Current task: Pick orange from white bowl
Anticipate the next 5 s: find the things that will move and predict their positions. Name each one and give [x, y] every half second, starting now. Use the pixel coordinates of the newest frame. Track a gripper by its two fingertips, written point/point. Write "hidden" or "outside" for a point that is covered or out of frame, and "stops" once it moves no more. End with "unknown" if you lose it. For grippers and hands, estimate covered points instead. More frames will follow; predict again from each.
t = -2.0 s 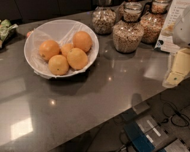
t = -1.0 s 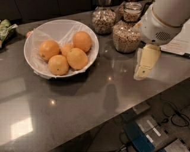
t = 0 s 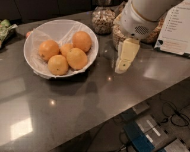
robot gripper: [119, 71]/[114, 24] [94, 60]/[96, 16] [72, 50]/[81, 11] [68, 51]/[78, 13] [56, 53]/[68, 17] [45, 58]/[59, 23] [41, 59]/[56, 25] [40, 58]/[54, 26] [41, 56]/[54, 25] [41, 58]/[54, 27] [43, 58]/[54, 29]

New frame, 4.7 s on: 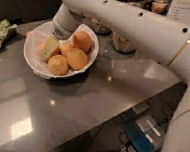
robot gripper: [42, 58]/[55, 28] [43, 58]/[54, 29] [43, 56]/[53, 31] [42, 58]/[52, 32] [41, 59]/[52, 33] [40, 60]/[51, 33] [39, 61]/[50, 35] [39, 61]/[49, 37] [39, 59]/[47, 40] [38, 59]/[45, 41] [37, 57]/[43, 41]

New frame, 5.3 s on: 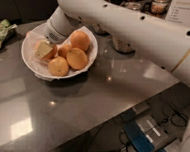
robot gripper: [37, 56]/[42, 40] [42, 40]/[45, 34] [50, 35]/[49, 31] [48, 36]/[48, 32] [46, 46]/[50, 32] [44, 55]/[54, 31] [43, 59]/[57, 30] [44, 60]/[58, 30] [43, 59]/[55, 30] [44, 56]/[52, 32] [44, 54]/[50, 34]

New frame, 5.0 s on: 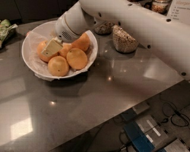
robot gripper: [44, 54]/[50, 34] [44, 57]/[52, 35] [44, 58]/[53, 34] [44, 55]/[50, 37] [43, 53]/[47, 39] [43, 54]/[48, 38] [41, 58]/[50, 35] [41, 59]/[51, 37] [40, 61]/[51, 38] [40, 64]/[51, 39] [41, 62]/[49, 41]

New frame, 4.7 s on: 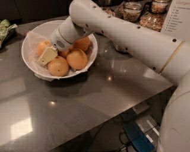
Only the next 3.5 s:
orange: [47, 51] [47, 51] [47, 51] [47, 51] [50, 46] [55, 40] [62, 35] [64, 30]
robot gripper: [40, 64]/[51, 40] [41, 61]/[48, 42] [41, 61]/[47, 43] [41, 61]/[47, 43] [44, 57]/[50, 39] [50, 52]/[55, 33] [58, 47]/[61, 28] [60, 43]/[63, 23]

